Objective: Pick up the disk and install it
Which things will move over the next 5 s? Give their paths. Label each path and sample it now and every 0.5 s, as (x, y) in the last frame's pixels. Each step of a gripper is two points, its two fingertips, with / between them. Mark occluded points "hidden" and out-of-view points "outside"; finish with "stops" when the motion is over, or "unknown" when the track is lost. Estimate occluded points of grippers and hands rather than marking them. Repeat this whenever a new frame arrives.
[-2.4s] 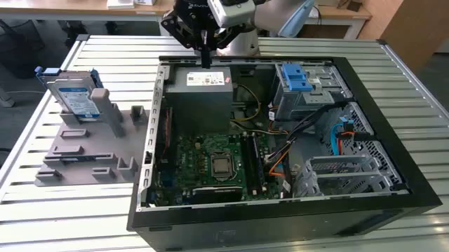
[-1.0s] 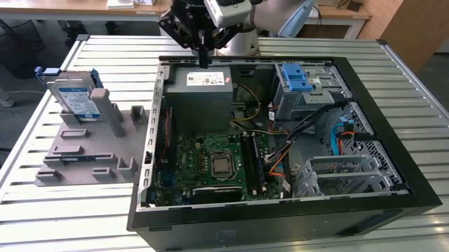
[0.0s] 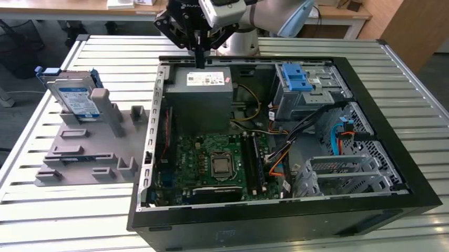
gripper: (201, 67)/(201, 67) (200, 67)/(199, 67) (195, 66)/(195, 66) (193, 66)/(193, 66) (193, 65)/(193, 65) (191, 65)/(190, 65) (188, 65)/(187, 65) (183, 64)/(183, 64) (180, 64)/(179, 64) (175, 63)/(175, 63) (171, 63)/(171, 63)

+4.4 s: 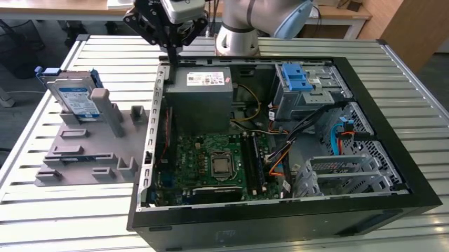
gripper: (176, 63)/(176, 63) (172, 63)/(172, 63) (168, 63)/(167, 63) (164, 63)/(163, 63) (160, 63)/(159, 63) (156, 64)/(155, 64) (151, 64)/(151, 64) (147, 63)/(146, 63) (143, 60)/(142, 60) stops

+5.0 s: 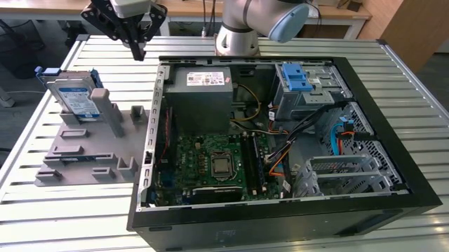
gripper: (141, 59)/(141, 59) (140, 59)/(140, 59) (138, 59)/(138, 59) (134, 59)/(134, 59) (131, 59)/(130, 59) (128, 59)/(127, 59) (125, 59)/(125, 59) (122, 59)/(122, 59) (119, 60)/(119, 60) (116, 60)/(116, 60) (113, 60)/(113, 60)

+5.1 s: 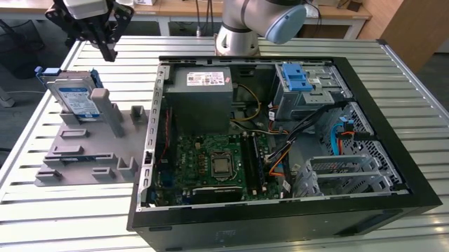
gripper: (112, 60)/(112, 60) (109, 60)/(109, 60) (106, 60)/(106, 60) (103, 60)/(103, 60) (101, 60)/(100, 60) (98, 61)/(98, 61) (96, 61)/(95, 61) (93, 61)/(93, 61) (89, 61)/(88, 61) (84, 61)/(84, 61) (79, 60)/(79, 60)

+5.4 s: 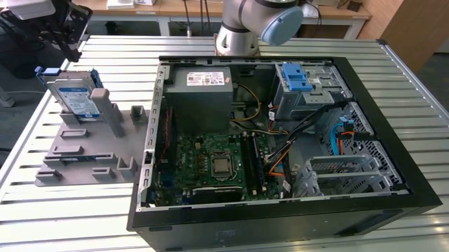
gripper: (76, 60)/(76, 60) (72, 60)/(71, 60) (67, 60)/(67, 60) (61, 60)/(60, 60) (55, 59)/(54, 59) (48, 59)/(48, 59) (44, 59)/(44, 59) stops

